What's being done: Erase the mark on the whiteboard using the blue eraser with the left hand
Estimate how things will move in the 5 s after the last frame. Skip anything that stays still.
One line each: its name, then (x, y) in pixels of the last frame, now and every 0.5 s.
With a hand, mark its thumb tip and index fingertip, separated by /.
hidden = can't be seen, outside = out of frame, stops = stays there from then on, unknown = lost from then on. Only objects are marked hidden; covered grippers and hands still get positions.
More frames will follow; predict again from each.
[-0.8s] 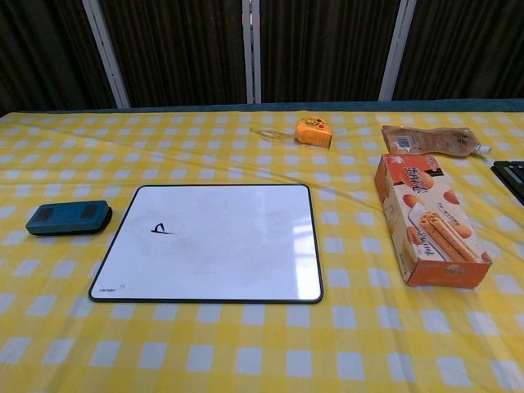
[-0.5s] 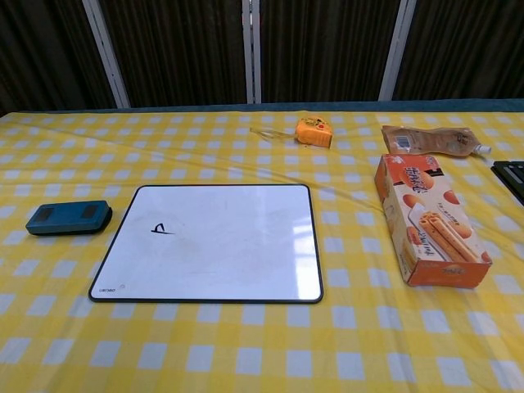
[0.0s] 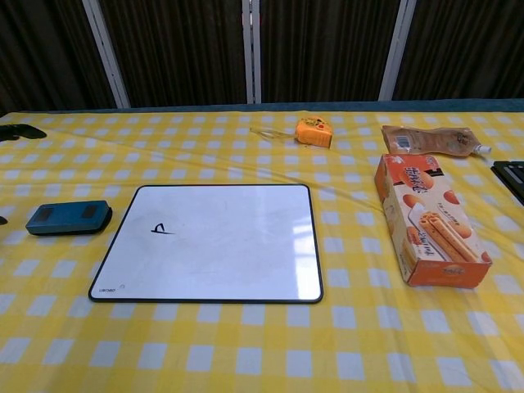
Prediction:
blue eraser: (70, 218) (70, 218) (70, 218) (79, 201) (150, 204) (182, 224) (204, 257) (182, 239) (183, 237) (189, 239) (124, 205)
left robot hand: (7, 222)/(46, 135) (54, 231)/(81, 185) (65, 232)/(78, 203) (75, 215)/(82, 190) (144, 217)/(152, 194) (176, 237)/(184, 215) (195, 271)/(204, 248) (176, 252)/(180, 231) (178, 251)/(181, 230) (184, 252)/(186, 232) (119, 220)/(118, 199)

